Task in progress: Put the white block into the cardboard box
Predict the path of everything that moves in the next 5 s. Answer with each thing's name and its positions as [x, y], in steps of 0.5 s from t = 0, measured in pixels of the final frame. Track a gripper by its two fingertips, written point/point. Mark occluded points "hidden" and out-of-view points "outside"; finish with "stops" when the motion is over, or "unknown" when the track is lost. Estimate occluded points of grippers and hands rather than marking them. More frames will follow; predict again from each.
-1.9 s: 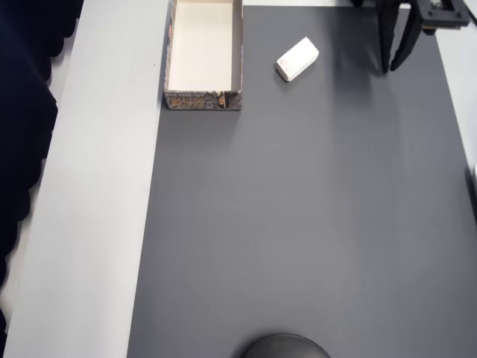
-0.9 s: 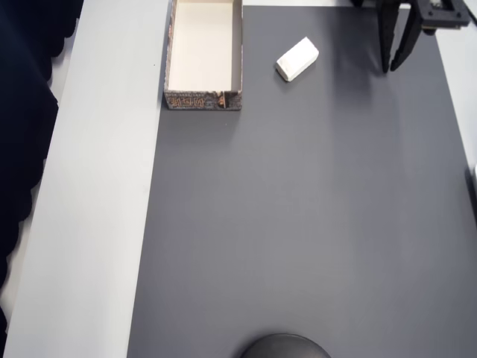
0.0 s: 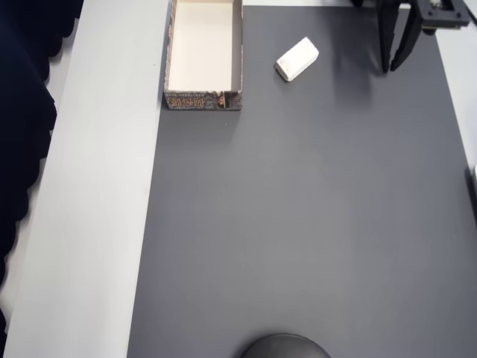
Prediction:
black robot gripper: [385, 72]/[392, 70] [372, 49]/[379, 49] [345, 29]/[352, 30] [318, 29]/[324, 31] [310, 29]/[315, 33] [302, 28]/[306, 32] [297, 29]/[302, 35] [293, 29]/[308, 48] [290, 30]/[313, 60] [287, 34]/[312, 63] [283, 39]/[310, 66]

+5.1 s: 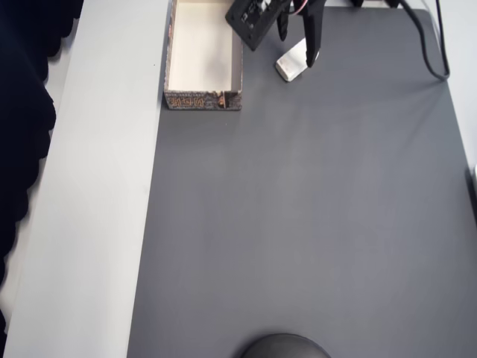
white block: [297, 59] [297, 59] [297, 59] [297, 59] [297, 59] [297, 59] [297, 59] [296, 59] [295, 58] [295, 58] [295, 44]
black robot gripper: [282, 40]/[310, 66] [280, 43]/[308, 69] [286, 45]/[313, 70] [286, 48]/[313, 72] [283, 49]/[310, 73] [283, 50]/[308, 73] [285, 53]/[308, 74] [286, 52]/[306, 72] [288, 51]/[303, 70] [288, 51]/[303, 70] [288, 34]/[305, 55]

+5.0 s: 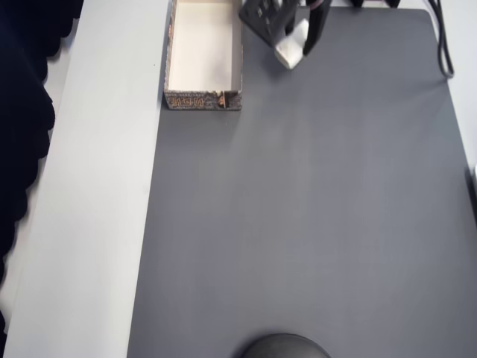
white block: [295, 44] [262, 1] [225, 8] [215, 16] [212, 18] [210, 19] [206, 37] [204, 48] [202, 53] [199, 55] [199, 55]
black robot gripper: [288, 34]/[305, 55] outside [219, 2]/[233, 17] [207, 7]/[222, 26] [203, 15]/[223, 19] [200, 17]/[221, 19] [196, 37]/[217, 38] [194, 48]/[214, 49] [192, 51]/[216, 53] [187, 47]/[219, 50] [185, 35]/[224, 42]

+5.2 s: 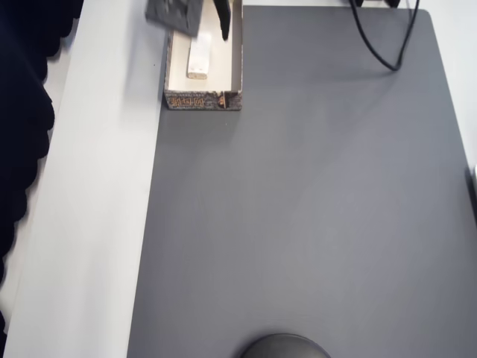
black robot gripper: [185, 31]/[225, 40] outside outside [379, 19]/[386, 18] [402, 39]/[410, 37] [405, 53]/[412, 51] [392, 65]/[400, 63] [387, 73]/[395, 70] stops

